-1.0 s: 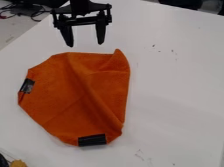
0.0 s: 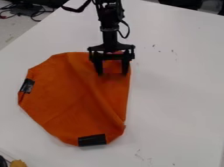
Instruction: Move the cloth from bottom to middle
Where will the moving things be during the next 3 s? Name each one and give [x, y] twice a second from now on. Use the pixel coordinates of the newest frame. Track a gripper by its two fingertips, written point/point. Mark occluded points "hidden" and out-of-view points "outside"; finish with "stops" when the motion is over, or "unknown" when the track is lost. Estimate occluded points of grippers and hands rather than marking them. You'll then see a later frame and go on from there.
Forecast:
orange cloth: [79, 96] [87, 96] [105, 95] [126, 91] [131, 90] stops
black robot gripper: [100, 75]/[125, 75] [113, 78]/[136, 78] [135, 78]/[158, 78] [156, 76]/[181, 76] [155, 72]/[180, 73] [136, 46]/[165, 46] [104, 45]/[132, 45]

